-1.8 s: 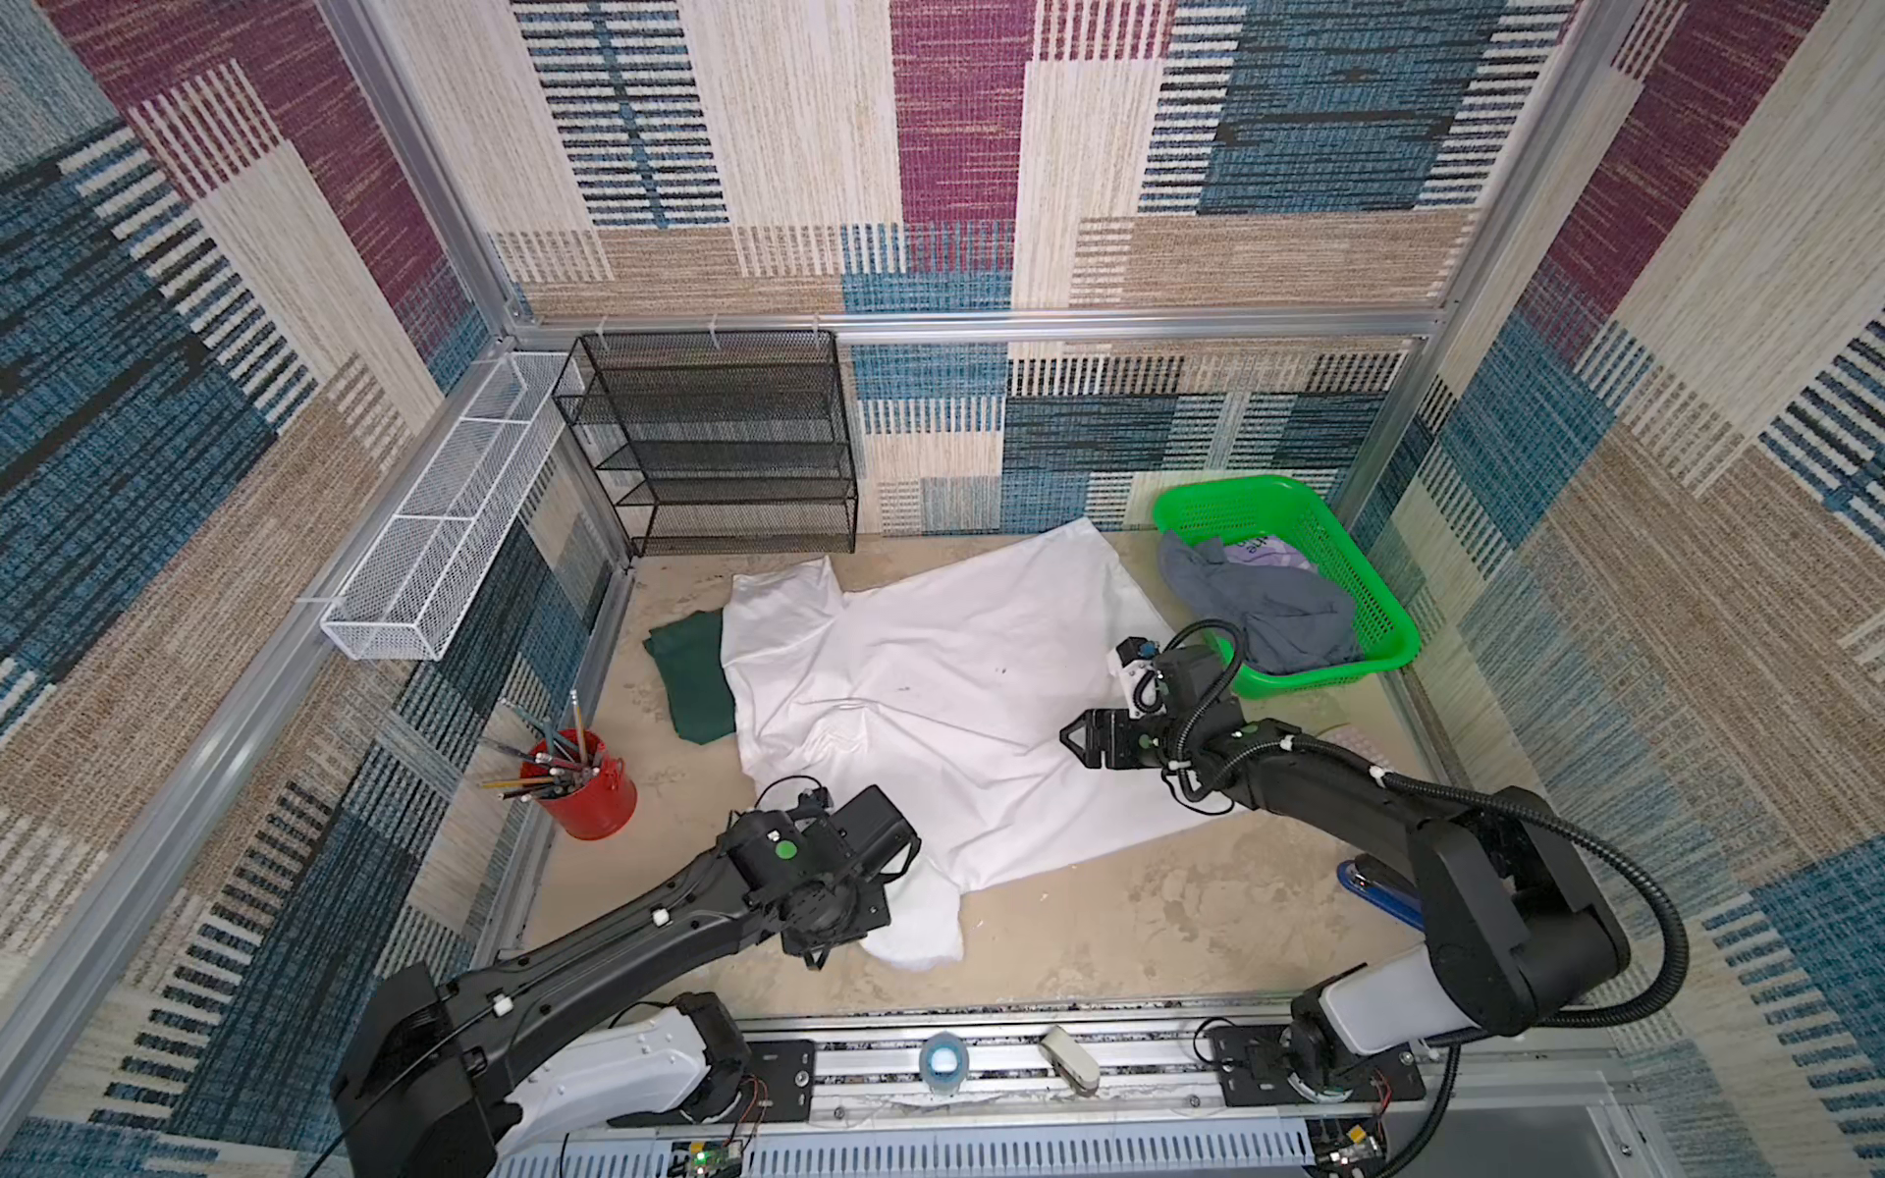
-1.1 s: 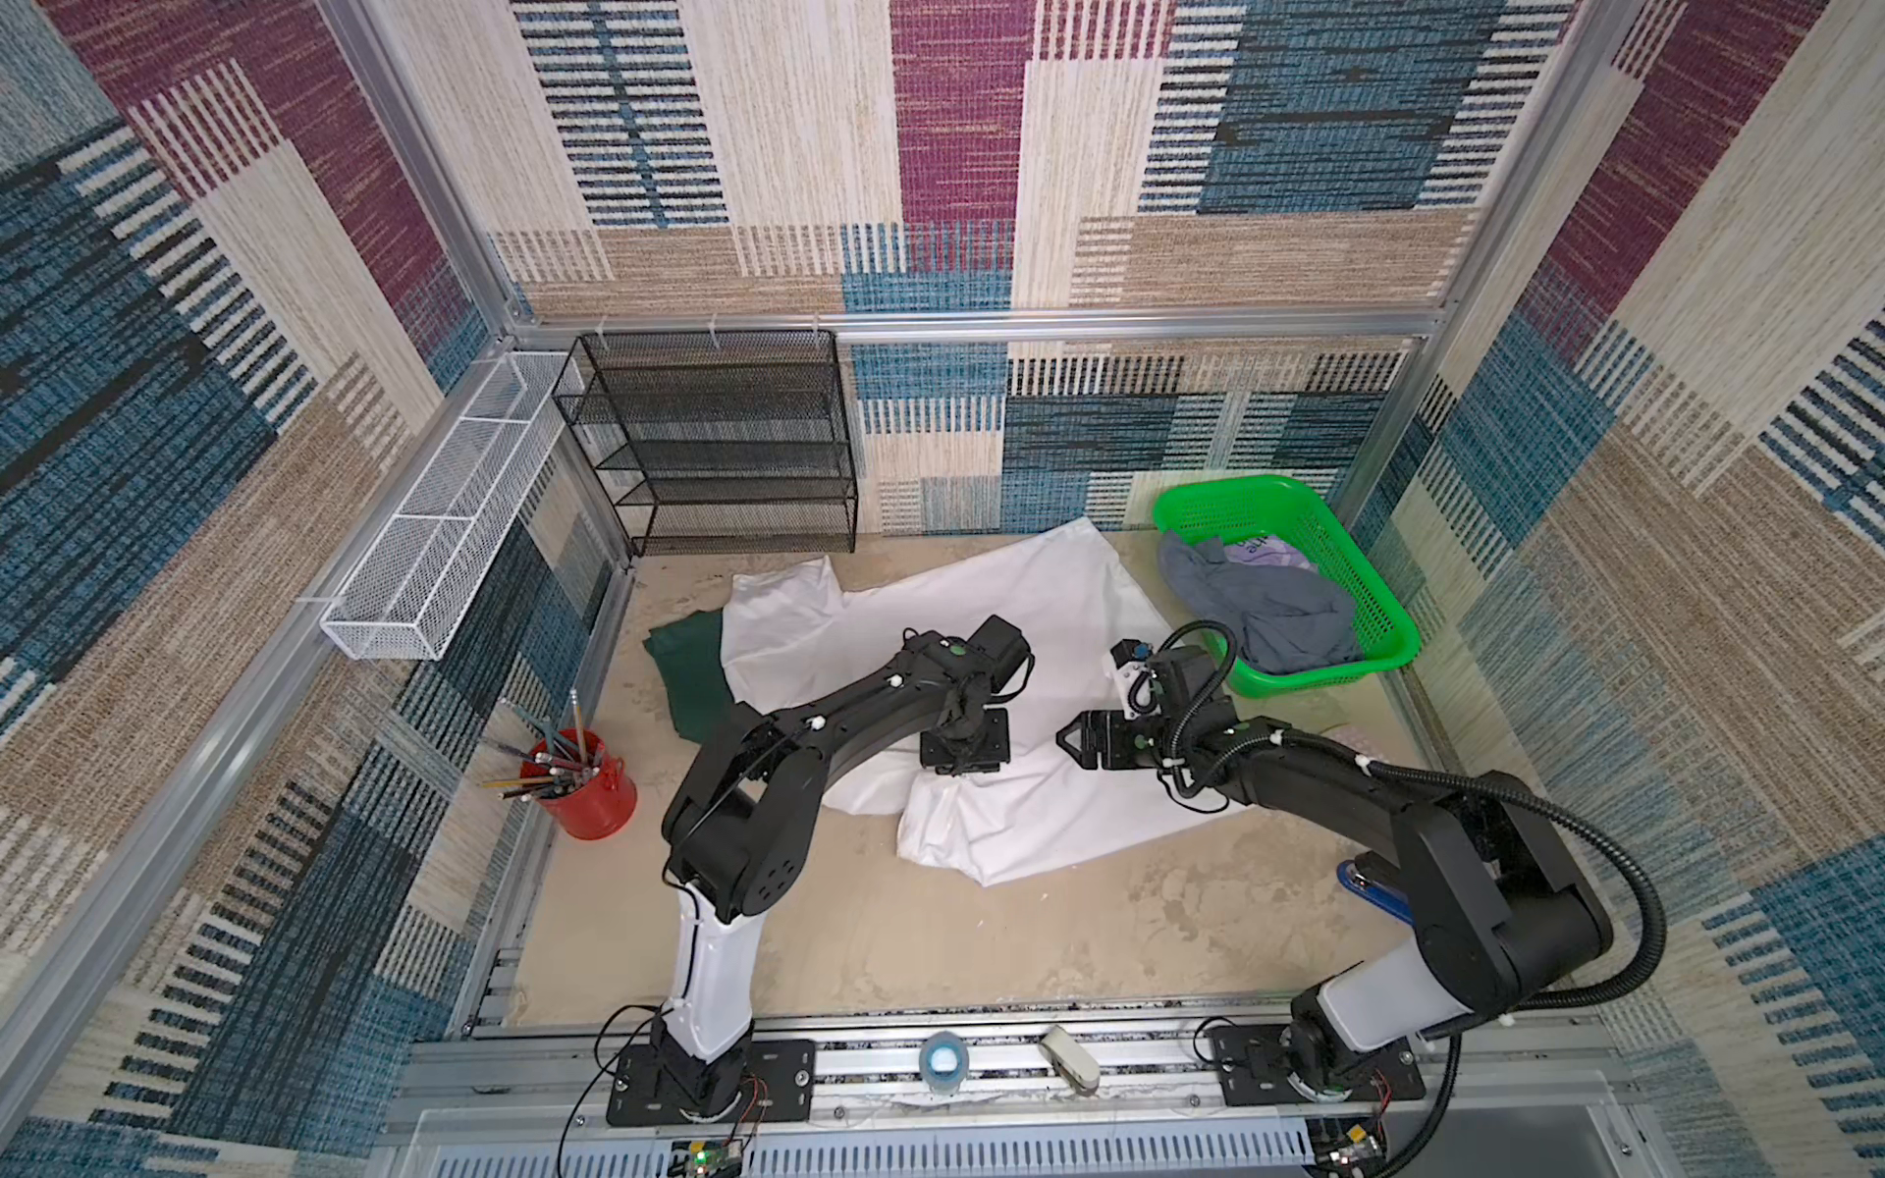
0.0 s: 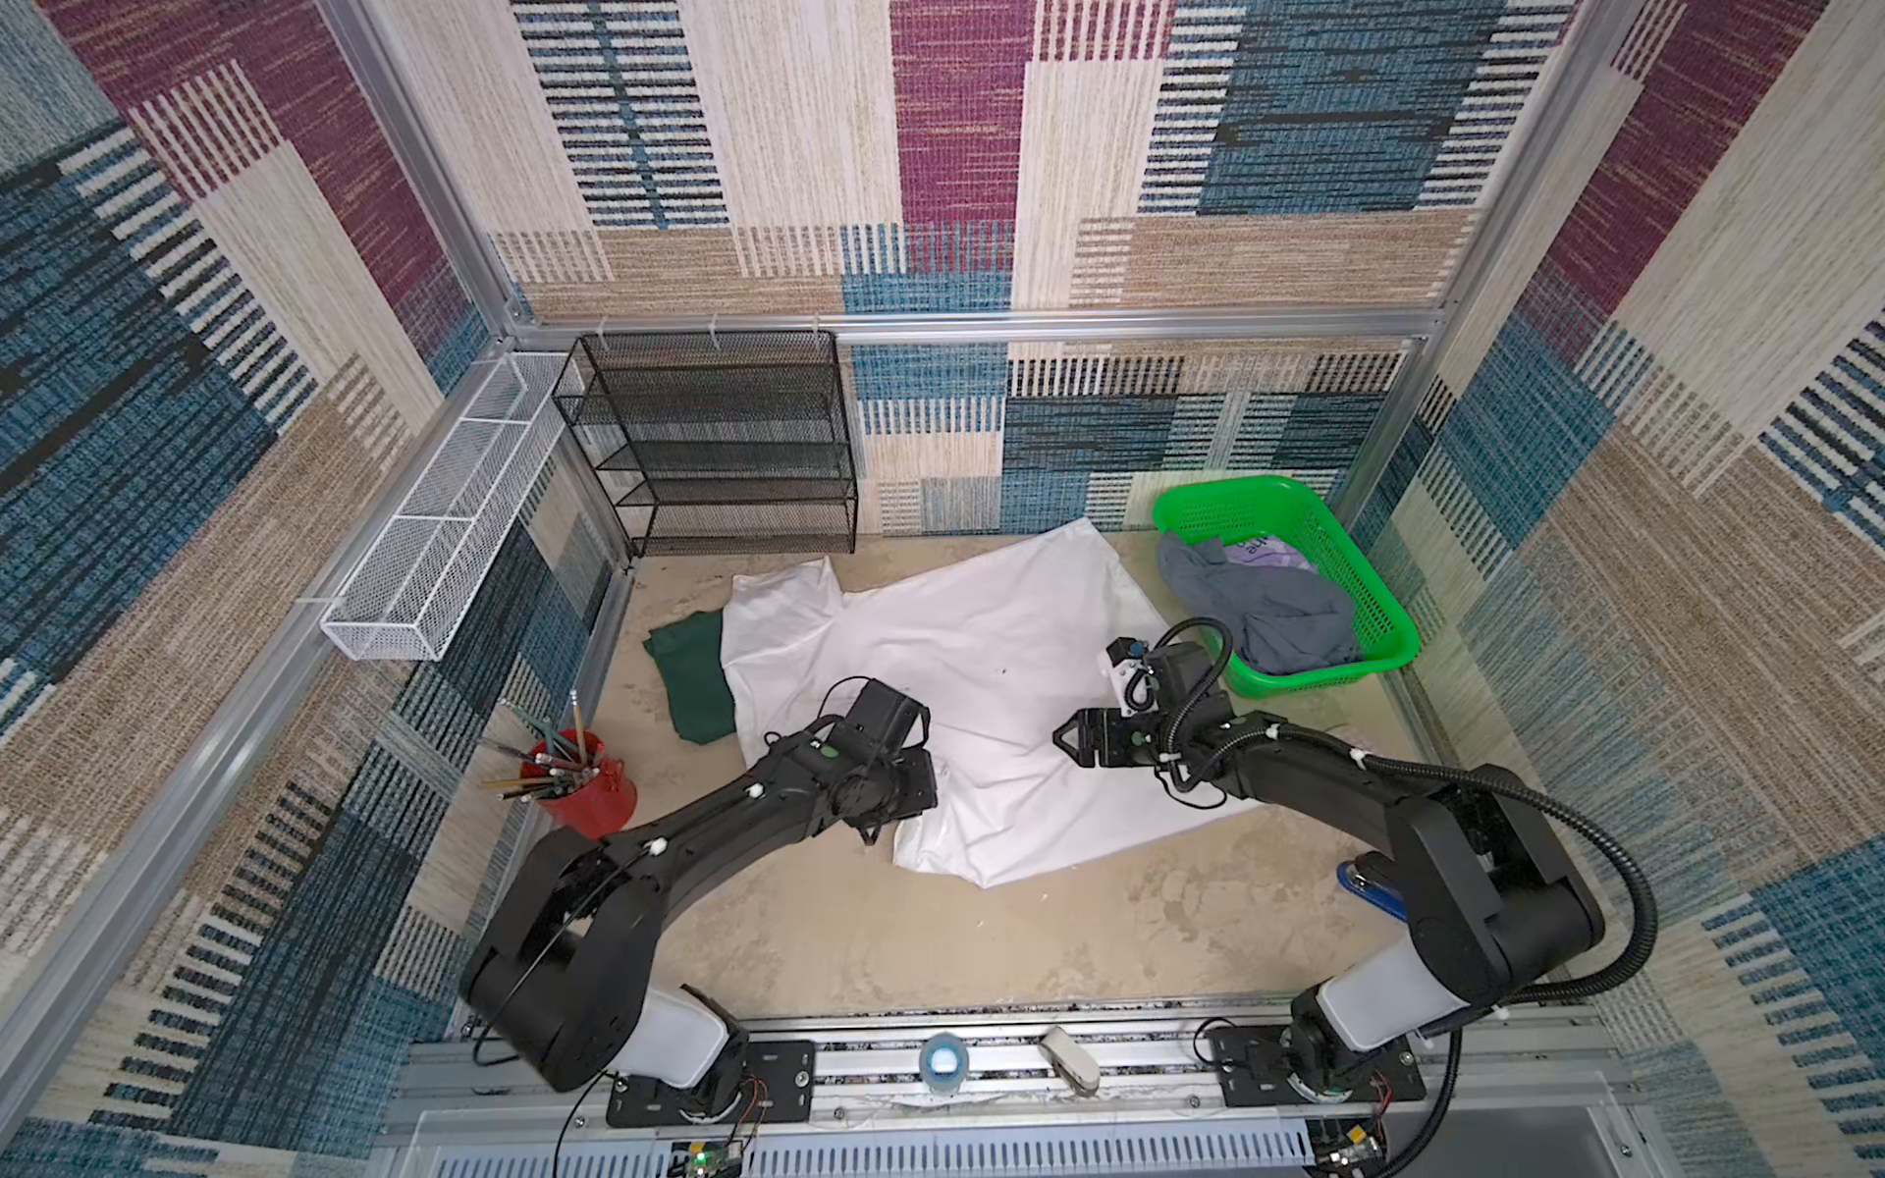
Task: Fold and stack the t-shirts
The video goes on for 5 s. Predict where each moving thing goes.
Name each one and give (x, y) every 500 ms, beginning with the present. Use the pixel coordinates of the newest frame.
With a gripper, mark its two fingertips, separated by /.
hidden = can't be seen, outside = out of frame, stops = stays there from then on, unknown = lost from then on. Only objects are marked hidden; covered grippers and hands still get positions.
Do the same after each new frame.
left gripper: (913, 813)/(934, 801) (919, 939)/(939, 928) (876, 917)/(897, 903) (846, 931)/(870, 918) (856, 942)/(880, 924) (882, 879)/(906, 864) (902, 841)/(925, 828) (918, 820)/(941, 808) (910, 845)/(933, 831) (900, 868)/(924, 853) (880, 877)/(904, 859)

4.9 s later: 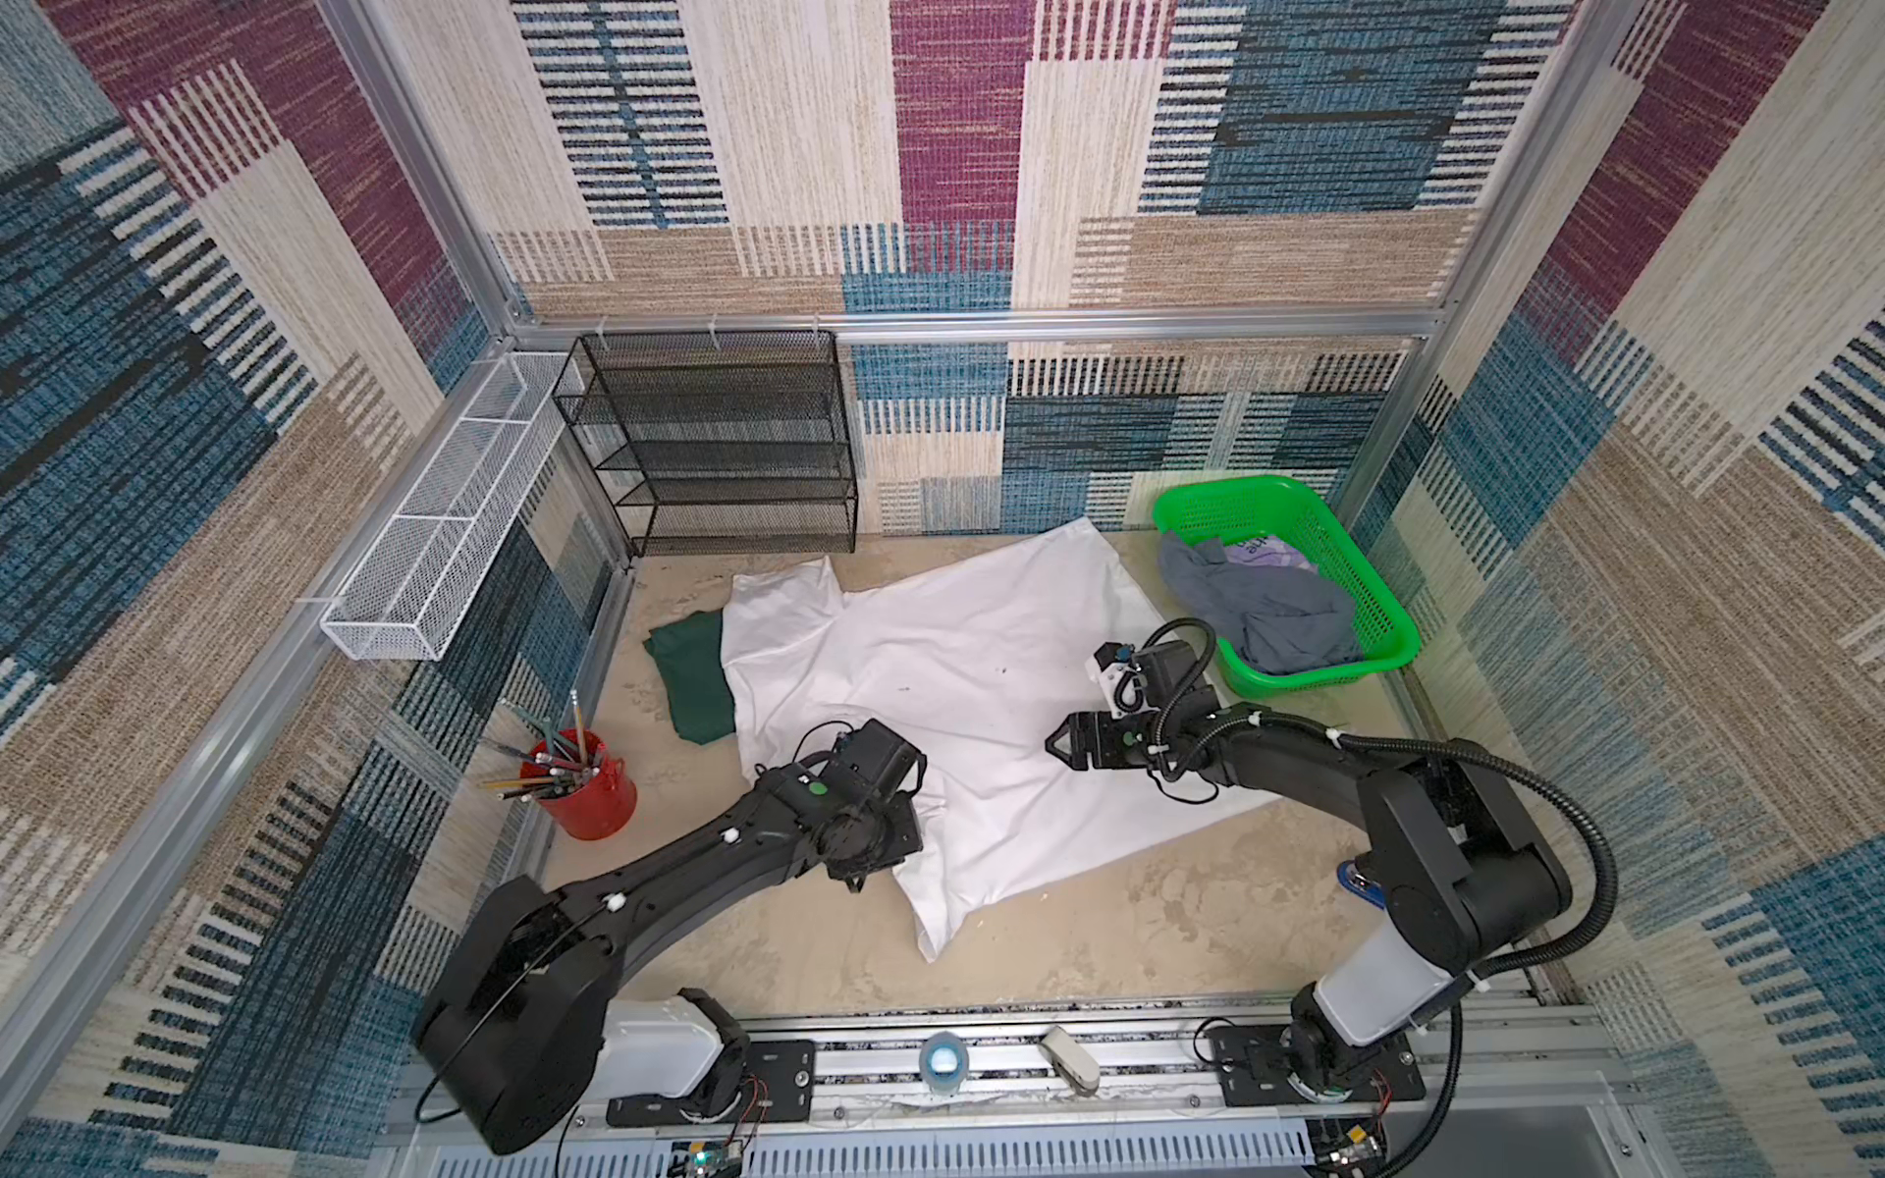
white t-shirt: (978, 722) (942, 753) (935, 763) (956, 756) (963, 748) (974, 726) (964, 717) (957, 716) (956, 723) (953, 734) (951, 742)
left gripper: (895, 866)/(919, 848) (784, 946)/(807, 926) (777, 930)/(802, 910) (828, 852)/(854, 834) (812, 842)/(835, 822) (806, 765)/(830, 744) (832, 857)/(853, 834) (851, 922)/(872, 904) (853, 911)/(876, 897) (852, 890)/(877, 877) (873, 889)/(899, 881)
right gripper: (1043, 742)/(1057, 757) (1041, 740)/(1055, 757) (1054, 742)/(1068, 759) (1082, 734)/(1096, 752) (1077, 748)/(1089, 766) (1073, 702)/(1085, 722) (1051, 731)/(1064, 750) (1040, 758)/(1054, 776) stops

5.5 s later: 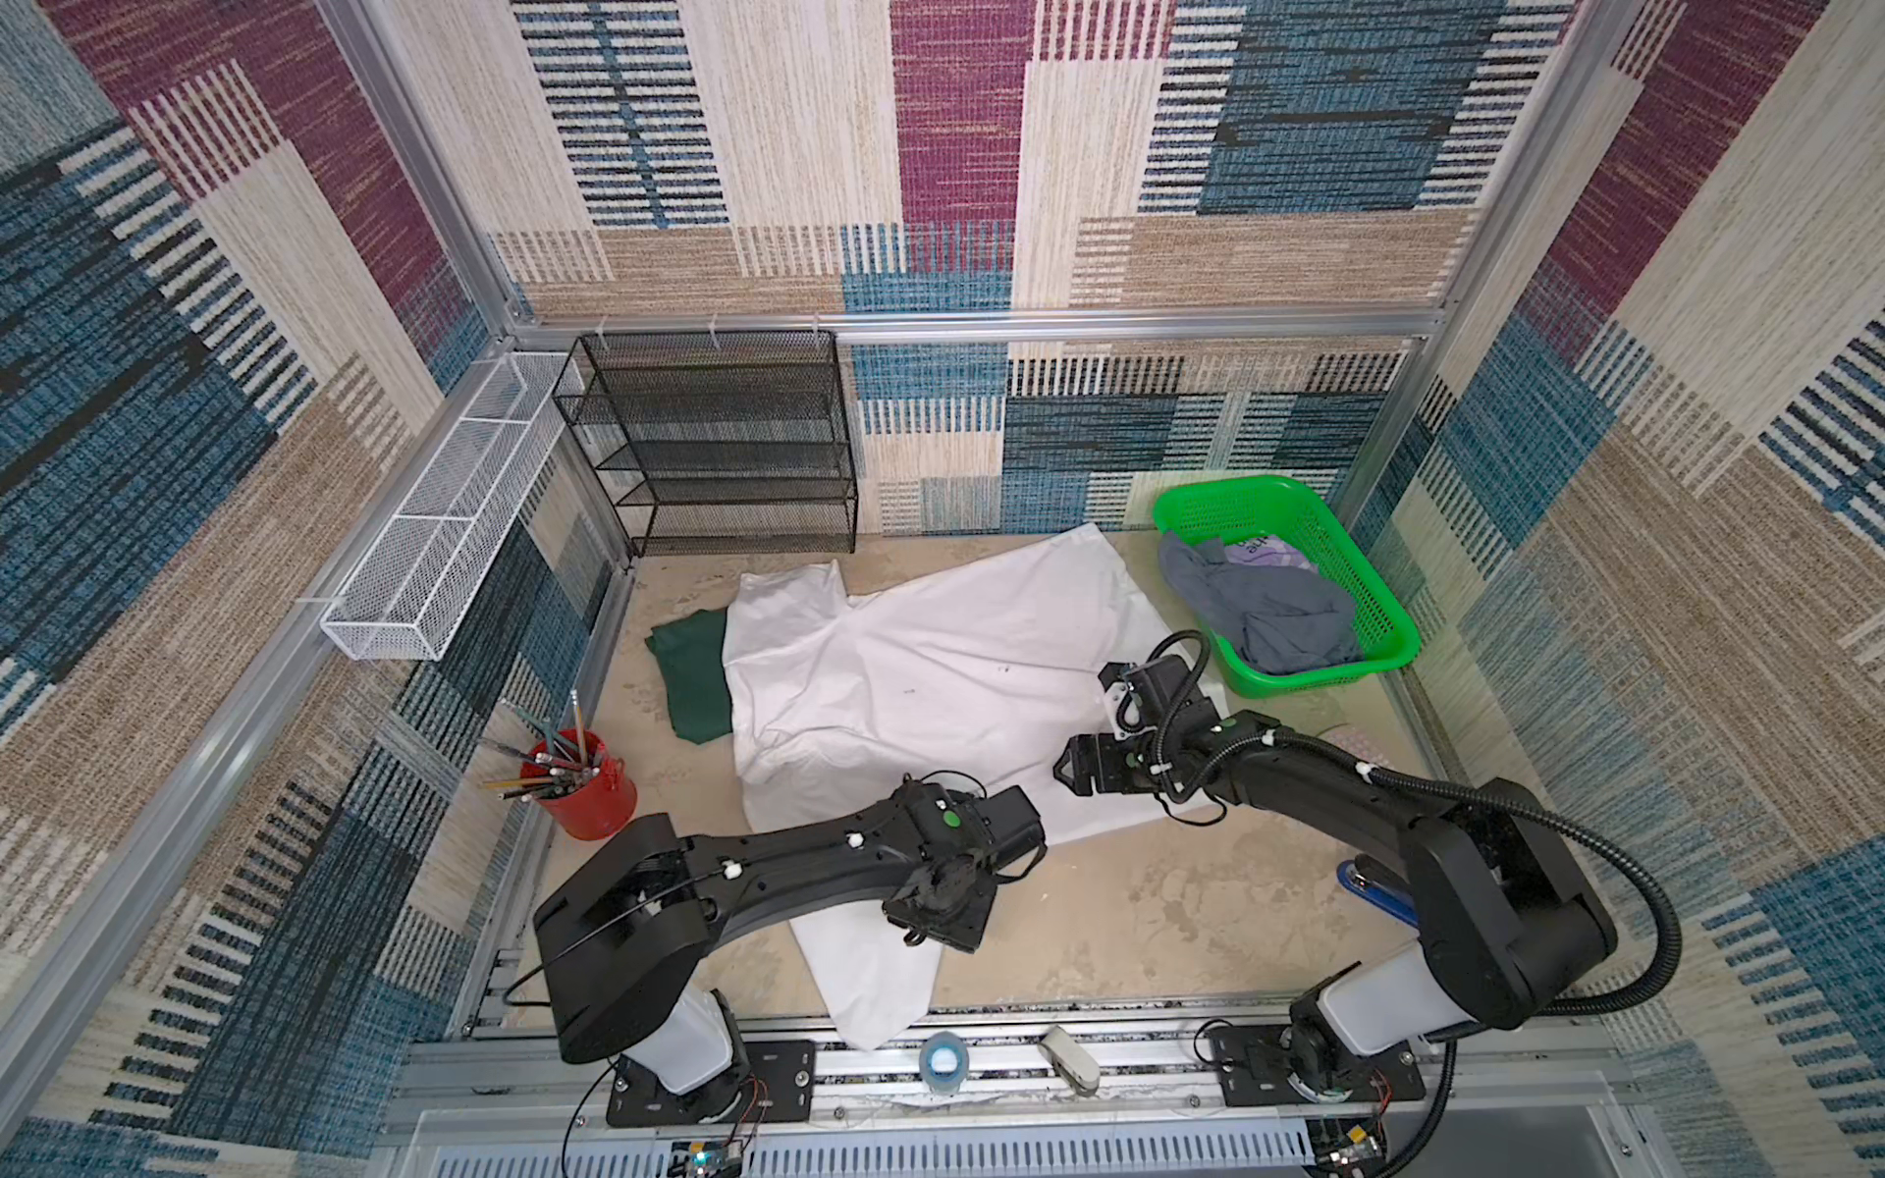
left gripper: (948, 939)/(972, 945) (939, 929)/(958, 925) (929, 918)/(945, 905) (920, 910)/(933, 890) (913, 908)/(932, 896) (937, 927)/(961, 933) (940, 925)/(964, 928) (945, 930)/(968, 933) (940, 940)/(963, 943) stops

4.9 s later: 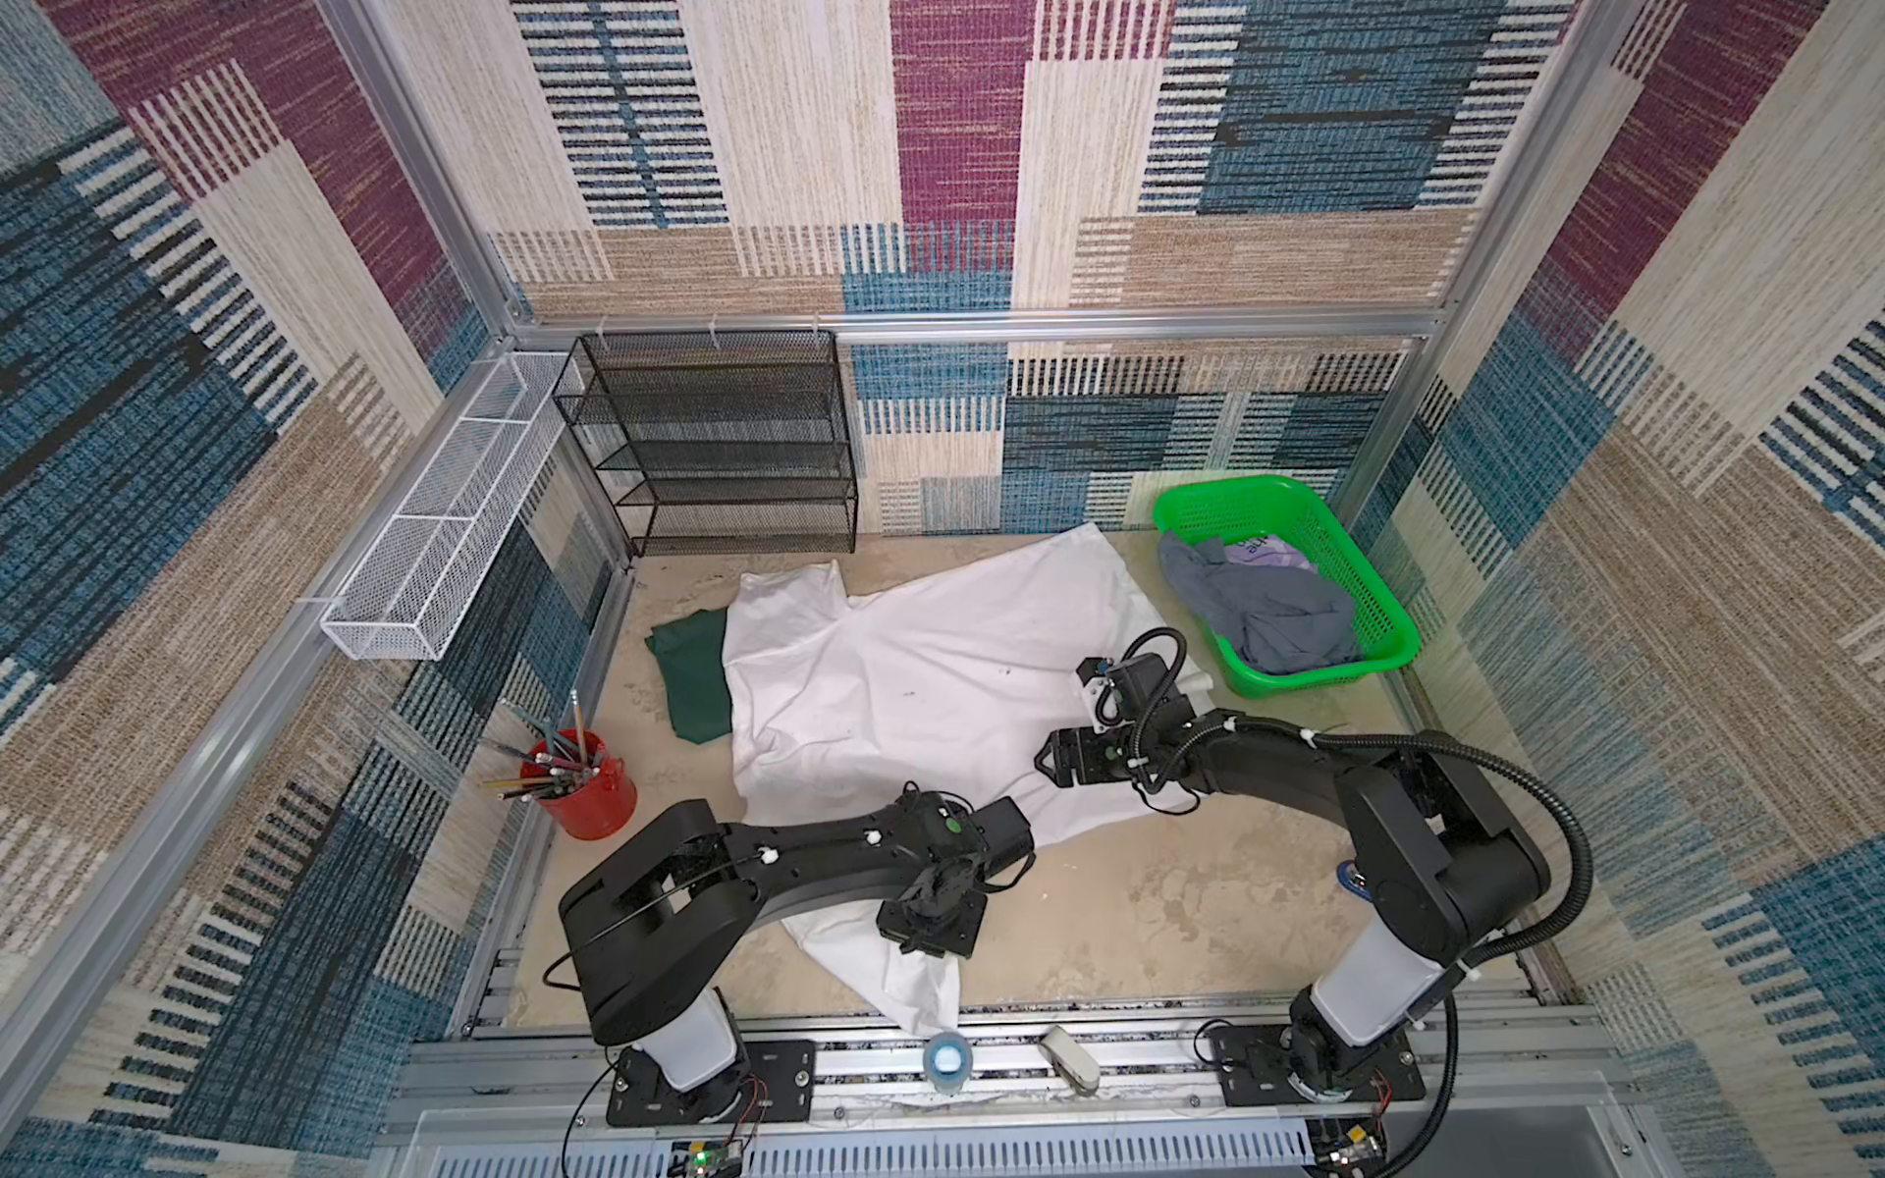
white t-shirt: (946, 736) (946, 736) (946, 736) (946, 736) (946, 736) (946, 740) (946, 745) (953, 749) (954, 770) (954, 786) (959, 796)
left gripper: (942, 948)/(966, 951) (938, 938)/(961, 941) (937, 945)/(960, 948) (937, 945)/(960, 948) (940, 941)/(964, 944) (971, 931)/(995, 935) (982, 916)/(1006, 920) (876, 911)/(900, 904) (786, 912)/(811, 891) (792, 842)/(817, 822) (817, 750)/(839, 736)
right gripper: (1034, 760)/(1049, 777) (1036, 760)/(1051, 780) (1037, 760)/(1051, 780) (1037, 760)/(1051, 780) (1037, 760)/(1051, 780) (1037, 760)/(1051, 780) (1037, 760)/(1051, 780) (1049, 769)/(1064, 789) (1054, 831)/(1068, 852) (1040, 791)/(1054, 811) (1039, 700)/(1053, 719)

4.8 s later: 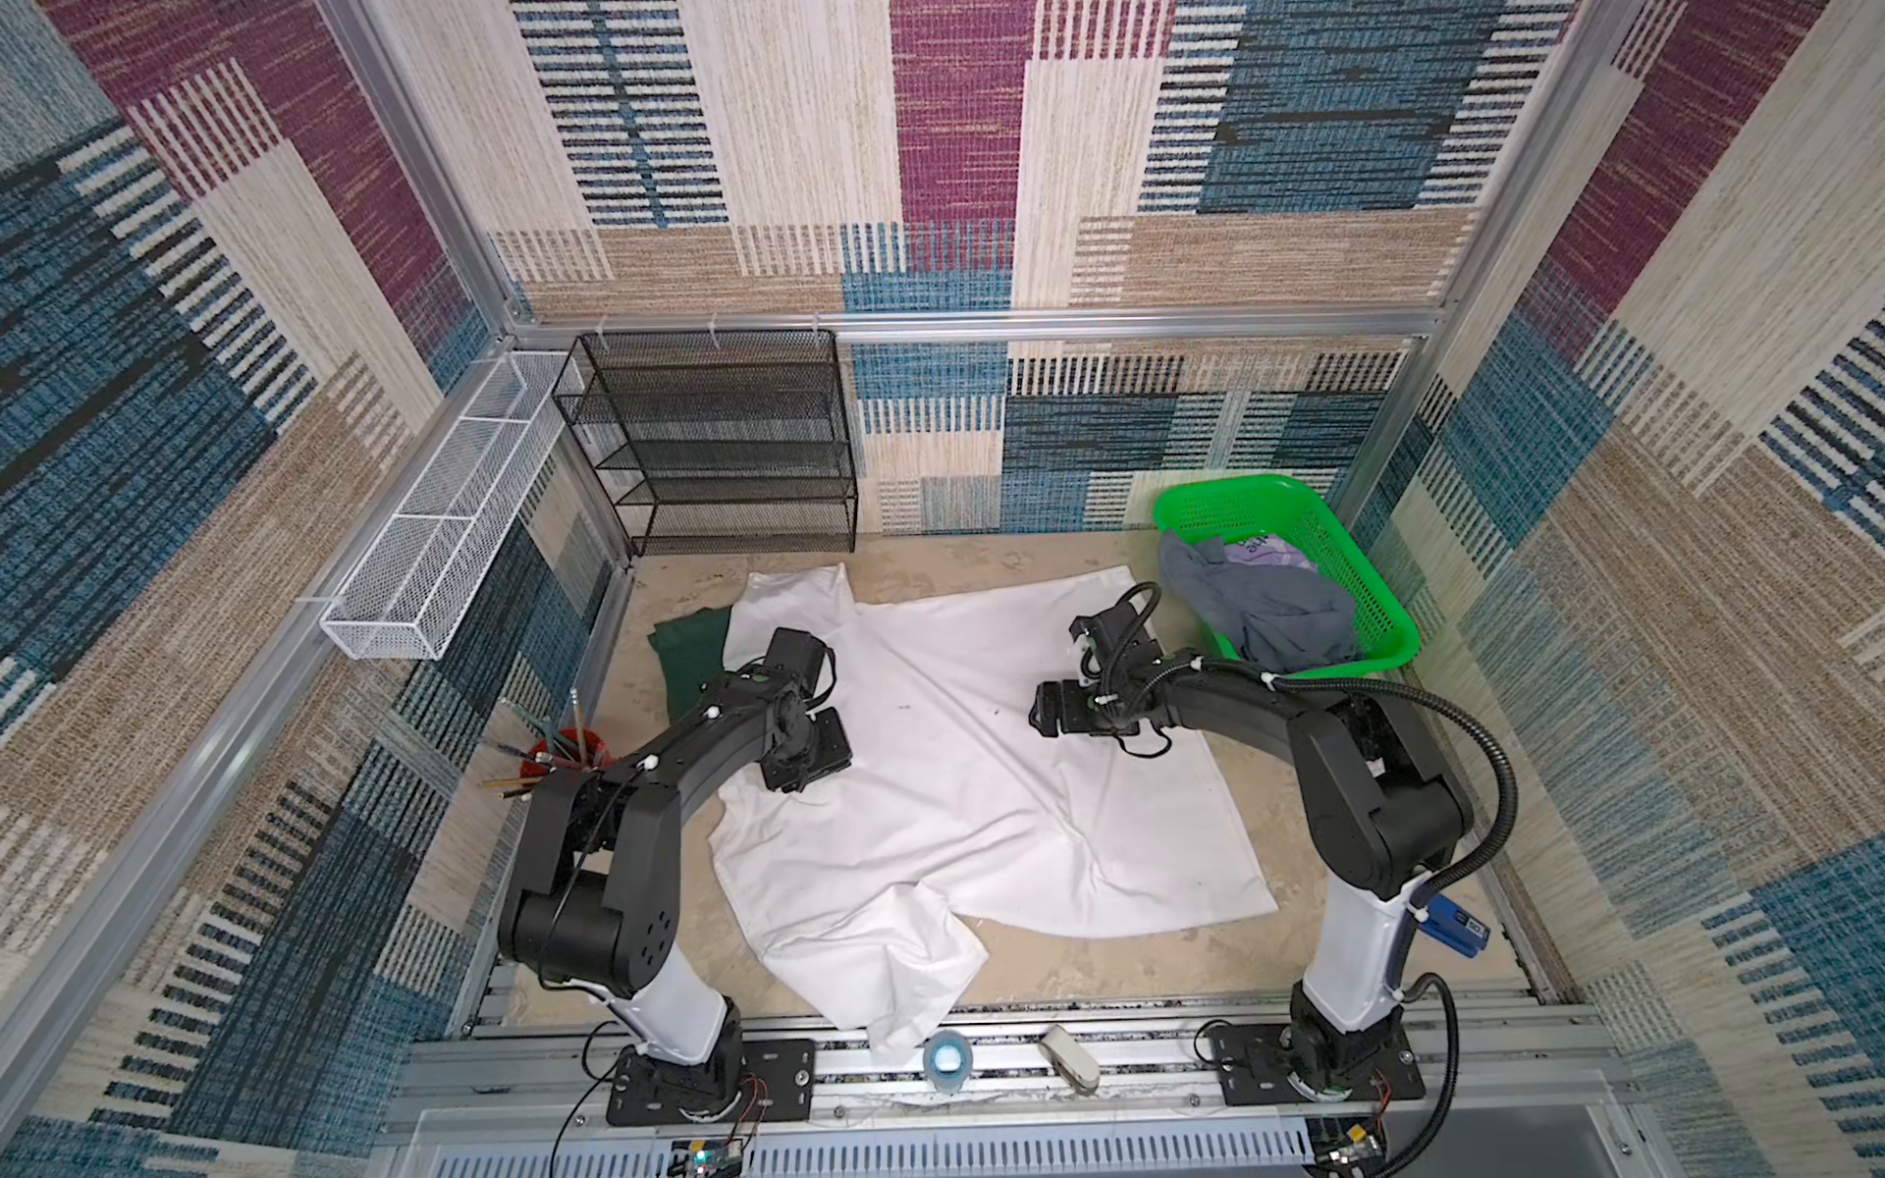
white t-shirt: (957, 789) (962, 806) (966, 823) (969, 833) (969, 833) (969, 833) (971, 837) (976, 847) (978, 855) (976, 851) (975, 833)
left gripper: (825, 775)/(848, 760) (804, 713)/(826, 700) (784, 652)/(803, 640) (774, 612)/(790, 600) (779, 617)/(793, 604) (778, 611)/(792, 599) (762, 630)/(773, 620) (732, 678)/(743, 666) (717, 683)/(729, 671) (723, 658)/(733, 648) (733, 614)/(743, 605)
right gripper: (1028, 713)/(1043, 733) (1055, 680)/(1068, 698) (1082, 647)/(1092, 663) (1094, 626)/(1102, 641) (1090, 623)/(1099, 638) (1093, 623)/(1102, 637) (1102, 624)/(1110, 638) (1105, 623)/(1111, 634) (1099, 626)/(1106, 635) (1105, 616)/(1112, 623) (1135, 594)/(1140, 602)

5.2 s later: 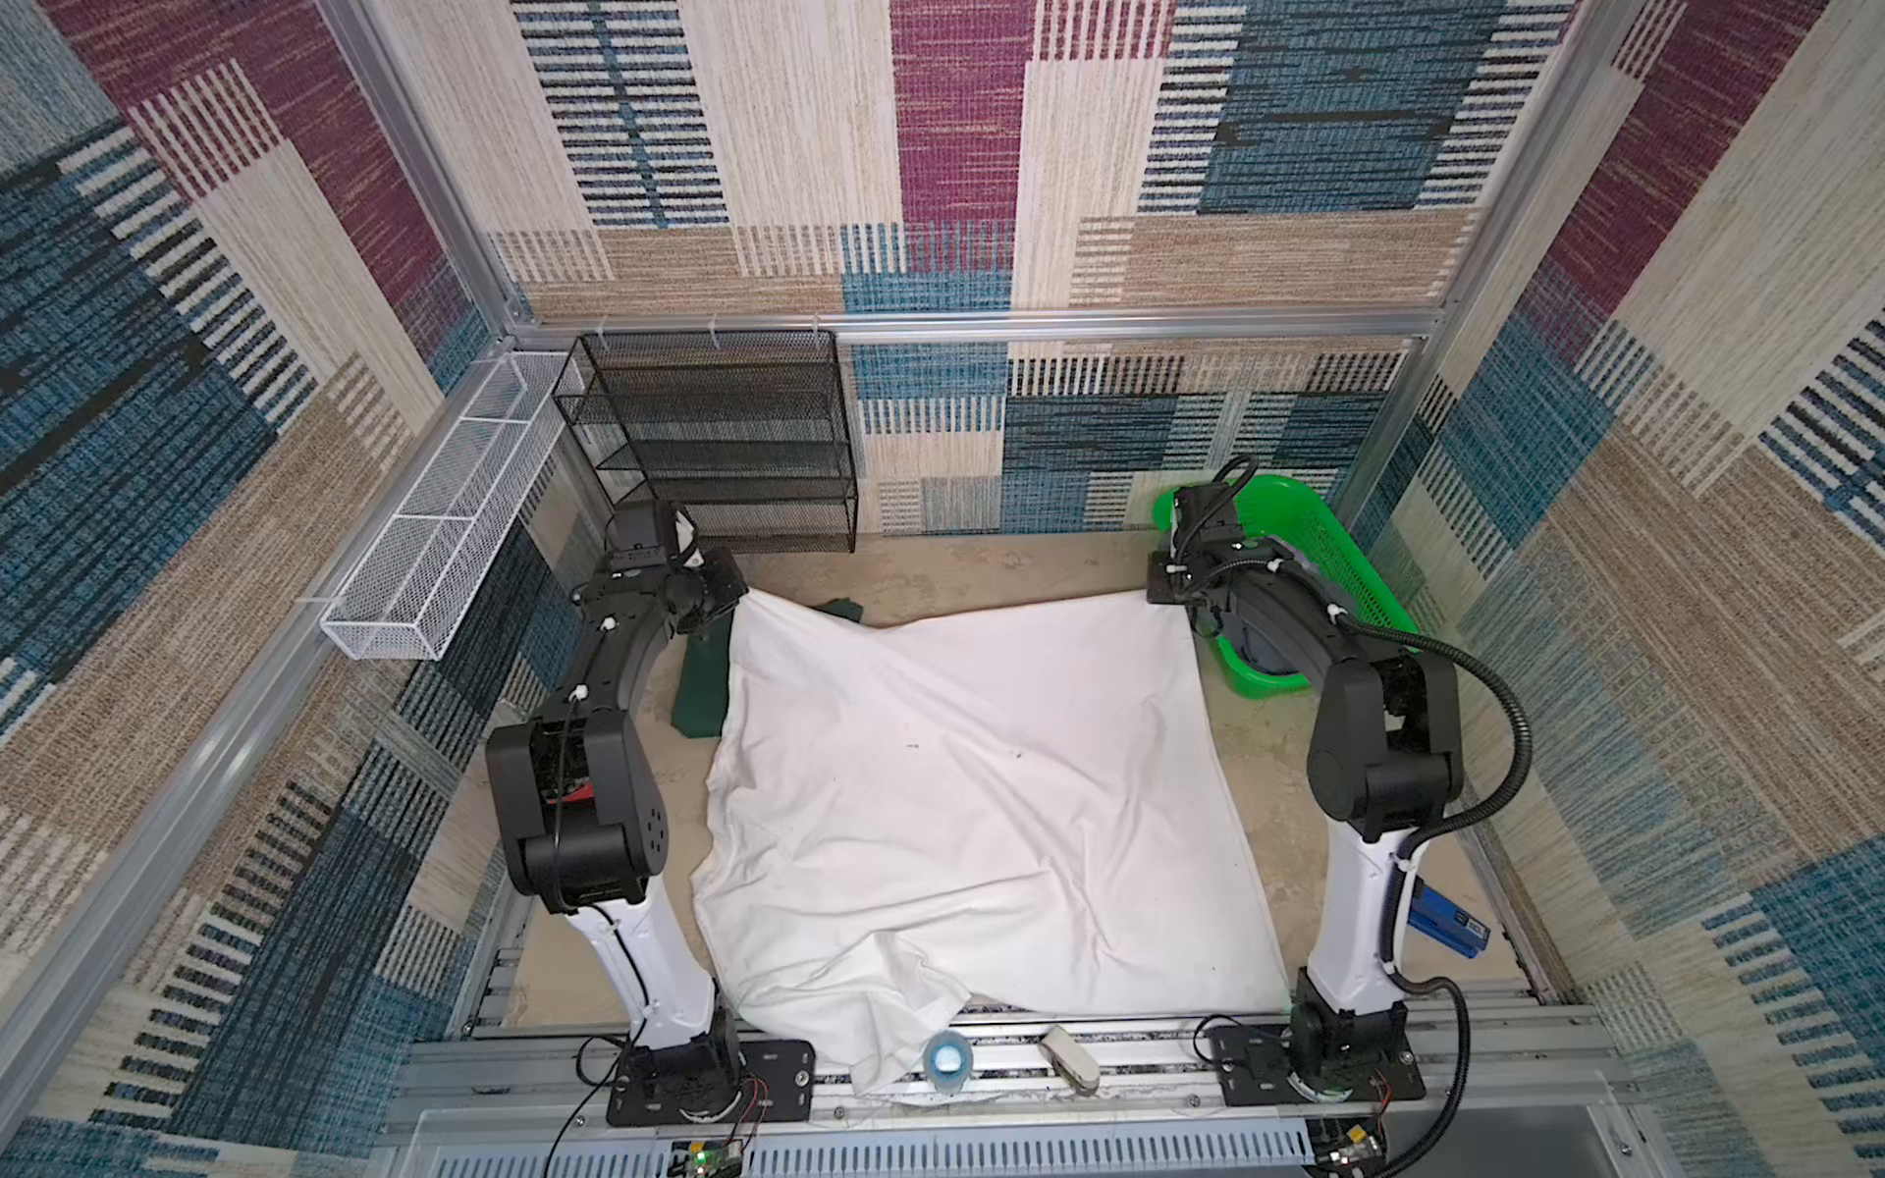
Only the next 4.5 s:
white t-shirt: (975, 825) (975, 830) (977, 852) (980, 871) stops
left gripper: (736, 601)/(748, 592) (734, 628)/(743, 619) (731, 687)/(742, 674) (728, 750)/(740, 736) (729, 828)/(745, 807) (796, 795)/(817, 778) (855, 753)/(877, 743) (864, 768)/(885, 761) (859, 866)/(879, 858) (826, 829)/(847, 820)
right gripper: (1149, 592)/(1155, 601) (1163, 616)/(1169, 628) (1185, 664)/(1191, 676) (1199, 707)/(1205, 719) (1208, 731)/(1215, 745) (1152, 729)/(1161, 743) (1112, 732)/(1120, 747) stops

